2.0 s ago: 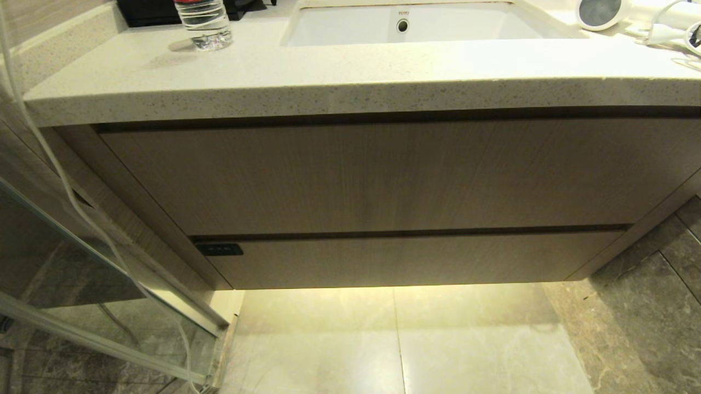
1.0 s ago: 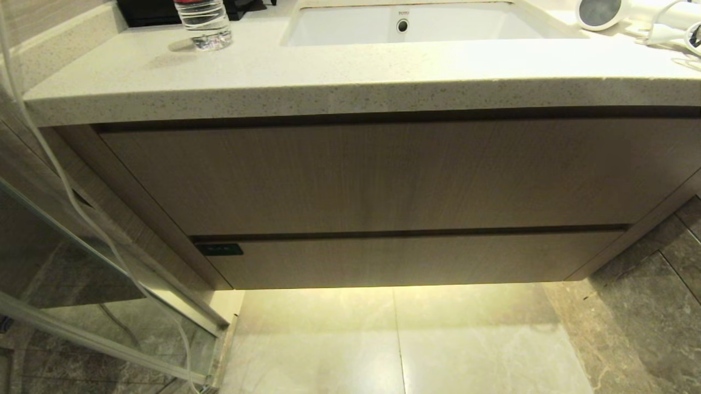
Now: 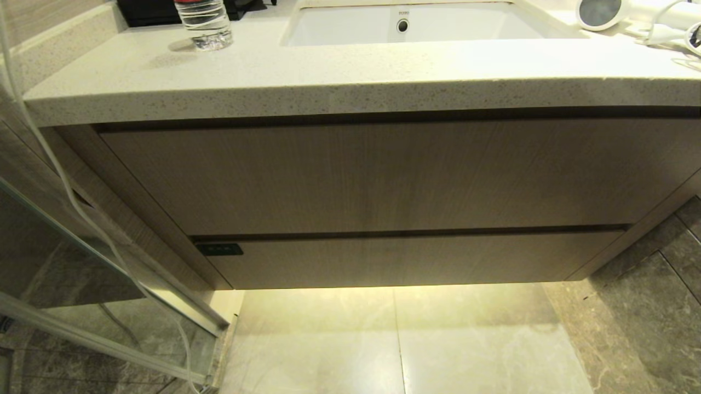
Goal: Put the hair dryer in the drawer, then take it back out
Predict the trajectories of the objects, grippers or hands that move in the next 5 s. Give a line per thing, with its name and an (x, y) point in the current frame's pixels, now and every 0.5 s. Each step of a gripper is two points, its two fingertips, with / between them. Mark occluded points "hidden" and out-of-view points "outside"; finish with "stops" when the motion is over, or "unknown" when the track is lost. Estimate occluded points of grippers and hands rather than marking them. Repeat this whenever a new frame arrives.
robot's right gripper: outside outside (634, 290)/(633, 288) (523, 266)/(522, 264) (479, 269)/(478, 267) (465, 270)/(465, 269) (482, 295)/(476, 276) (455, 303)/(453, 261) (433, 287)/(437, 241) (427, 275)/(434, 230) (427, 276)/(433, 232)

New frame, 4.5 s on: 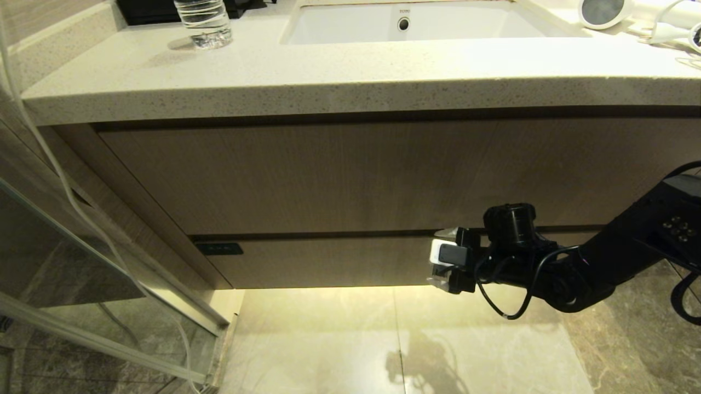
wooden drawer: (409, 259) (409, 259) (409, 259) (409, 259) (409, 259) (411, 277) (413, 295) (415, 307) (416, 310) (416, 313) (417, 317)
robot's right gripper: (428, 276)/(434, 231) (427, 276)/(433, 231) (424, 271)/(432, 227) (421, 269)/(429, 227) (420, 274)/(428, 232) (426, 299)/(429, 255) (442, 318)/(440, 270) (476, 337)/(469, 281) (519, 352)/(510, 282) (558, 367)/(548, 283) (644, 348)/(646, 301)

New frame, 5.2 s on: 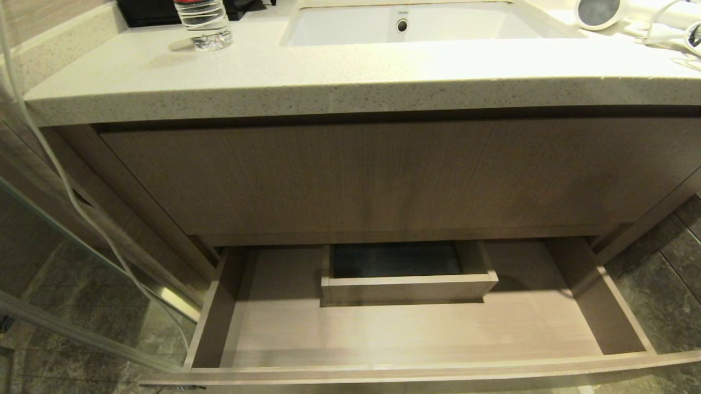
wooden drawer: (417, 320) (419, 323) (419, 326) (419, 327) (419, 327) (419, 327) (419, 327) (419, 327) (419, 328) (420, 331) (421, 338)
white hair dryer: (639, 15) (639, 15) (639, 15) (639, 15) (639, 15) (639, 15) (639, 15) (639, 15) (638, 16) (640, 20) (660, 24)

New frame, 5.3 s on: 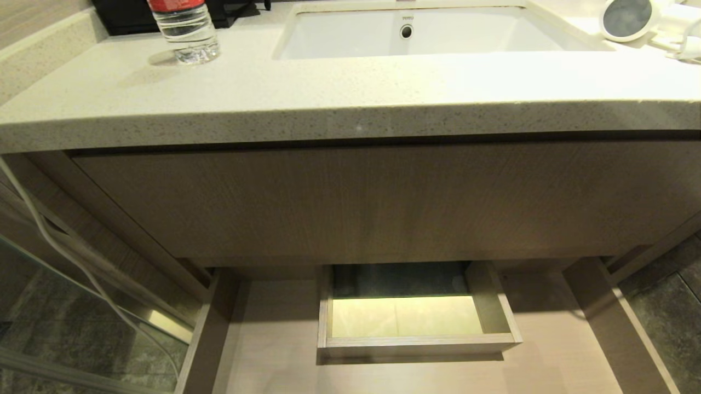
wooden drawer: (422, 338) (421, 331) (421, 331) (416, 335) (409, 344) (407, 349) (405, 351) (406, 354) (407, 361) (408, 366) (408, 369)
white hair dryer: (663, 23) (646, 18) (642, 21) (624, 62) (606, 104) (585, 139) (578, 149) (582, 158) (597, 174) (604, 185) (605, 191)

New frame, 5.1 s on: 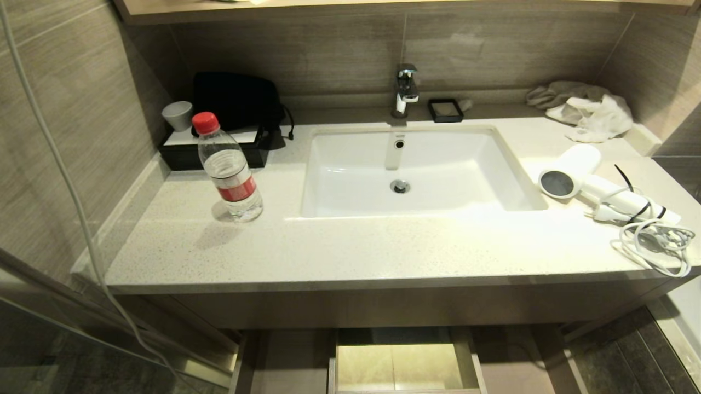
white hair dryer: (605, 192) (599, 200) (612, 213) (618, 219) stops
robot's right gripper: outside outside outside outside outside outside outside outside (677, 203)/(679, 202) (616, 204)/(647, 186) (609, 219)/(646, 194)

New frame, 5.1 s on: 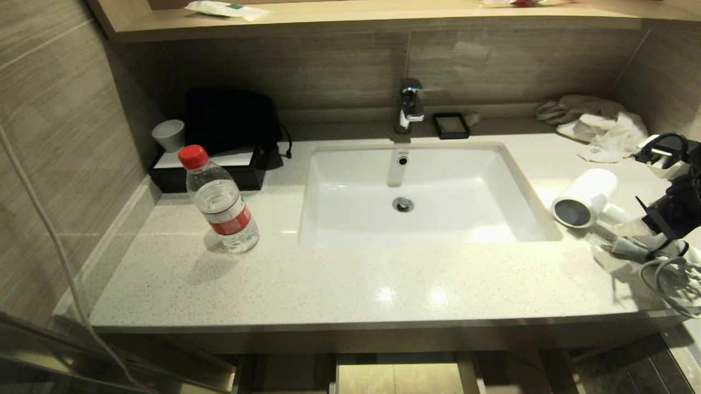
white hair dryer: (618, 219) (618, 219) (618, 219) (618, 219) (618, 219) (622, 216) (631, 209) (650, 195) (667, 202) (683, 212) (700, 221)
robot's right gripper: (607, 221)/(644, 195) (598, 222)/(635, 194) (589, 223)/(624, 196) (583, 226)/(615, 198) (581, 227)/(611, 201) (593, 218)/(605, 208) (601, 212)/(613, 201) (616, 199)/(630, 188) (639, 195)/(655, 181) (681, 199)/outside outside

